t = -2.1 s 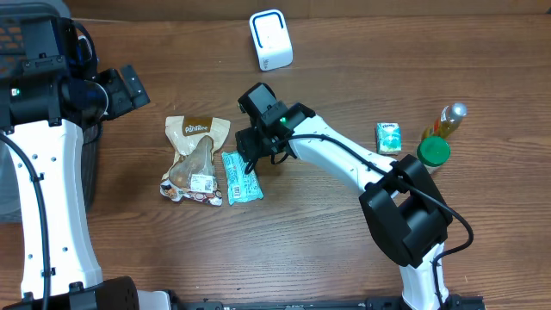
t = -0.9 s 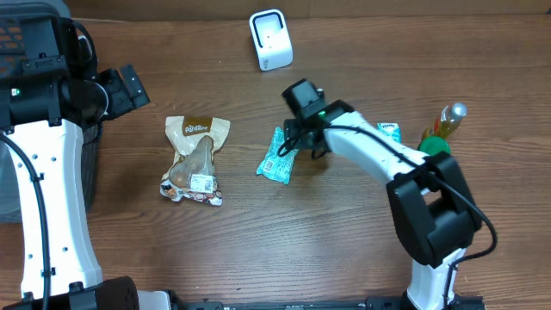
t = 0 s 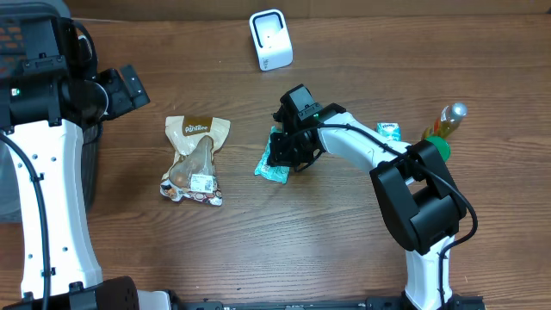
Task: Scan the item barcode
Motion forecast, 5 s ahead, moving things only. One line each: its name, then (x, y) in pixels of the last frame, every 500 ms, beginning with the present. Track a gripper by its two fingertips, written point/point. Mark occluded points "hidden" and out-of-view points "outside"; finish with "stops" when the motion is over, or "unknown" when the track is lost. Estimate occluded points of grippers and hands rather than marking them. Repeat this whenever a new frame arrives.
robot's right gripper: (271, 164)/(271, 164) (266, 160)/(266, 160) (262, 172)/(262, 172) (267, 147)/(268, 147) (265, 155)/(268, 156) (276, 163)/(279, 163) (276, 180)/(282, 181) (281, 108)/(315, 111) (280, 127)/(306, 129) (285, 136)/(301, 137) (280, 133)/(303, 134)

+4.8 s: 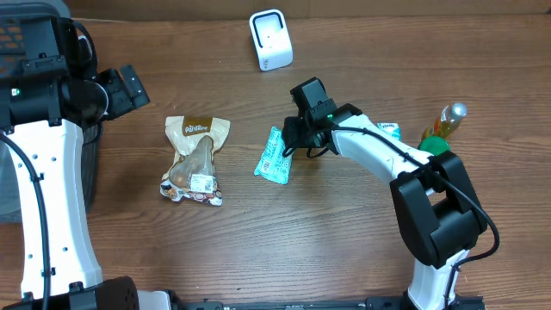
teal snack packet: (276, 156) (276, 156) (276, 156) (278, 158) (279, 159) (282, 163) (277, 163) (265, 159) stops
robot's right gripper: (285, 136)/(301, 136) (280, 131)/(301, 132) (280, 132)/(302, 133) (286, 136)/(300, 136) (286, 139)/(299, 140) (283, 168)/(299, 173) (281, 177)/(297, 182) (243, 171)/(261, 174) (291, 145)/(309, 151) (283, 158)/(299, 163) (278, 158)/(291, 163)

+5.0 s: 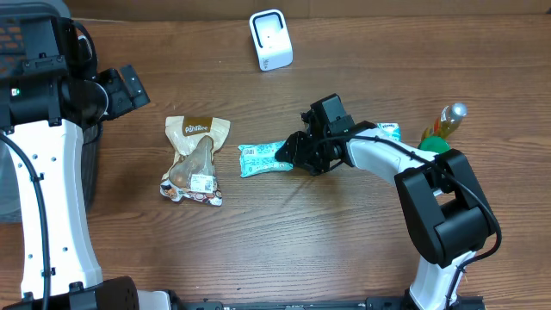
teal snack packet: (265, 159) (265, 159) (263, 158) (263, 158) (263, 159) (263, 159) (263, 159) (265, 158) (282, 146) (287, 33) (268, 16)
robot's right gripper: (278, 158)/(291, 163) (277, 157)/(287, 162) (280, 157)/(284, 160) (283, 158)/(283, 159) (285, 154)/(285, 154) (285, 155)/(285, 155) (285, 155)/(285, 155) (286, 153)/(286, 153) (300, 142)/(300, 142) (312, 31)/(312, 31) (284, 17)/(284, 17)

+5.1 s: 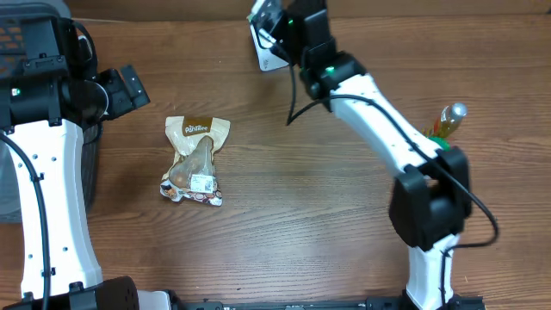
teal snack packet: (265, 14) (280, 22) (273, 35) (272, 39) (273, 41) (289, 97) (301, 147) (306, 170) stops
robot's right gripper: (282, 17)/(282, 17) (284, 22)/(284, 22) (272, 48)/(272, 48) (270, 55)/(270, 55) (271, 42)/(271, 42) (303, 83)/(303, 83) (311, 146)/(311, 146) (316, 140)/(329, 139) (304, 154)/(304, 154) (263, 164)/(263, 164) (271, 173)/(271, 173)

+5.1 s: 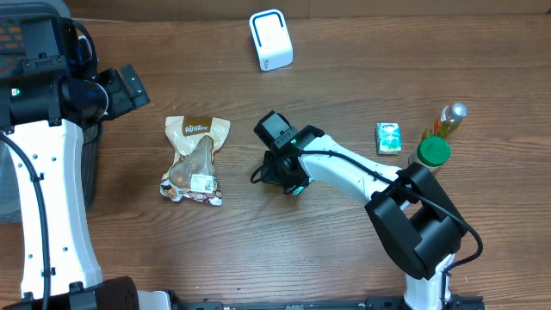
teal snack packet: (306, 170) hidden hidden (355, 136) stops
robot's right gripper: (277, 180)/(277, 180) (323, 172)/(323, 172) (330, 168)/(334, 171) (271, 165)/(281, 169) (255, 156)/(290, 170) (254, 157)/(289, 171) (254, 157)/(289, 171) (254, 157)/(289, 171) (254, 157)/(289, 171) (249, 149)/(284, 164) (242, 143)/(274, 148)

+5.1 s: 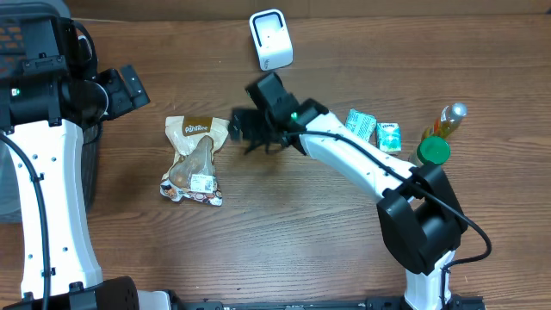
beige and brown food pouch: (195, 160) (195, 160) (193, 159) (217, 153) (234, 149) (234, 149) (234, 150) (234, 153) (233, 155) (232, 158) (251, 144)
robot's right gripper: (230, 124)/(265, 127) (188, 144)/(224, 136) (186, 149)/(220, 136) (223, 140)/(260, 131) (263, 128)/(300, 126) (238, 142)/(271, 128) (237, 149)/(269, 135) (243, 159)/(275, 147) (238, 144)/(271, 130) (242, 152)/(259, 145) (268, 142)/(277, 139)

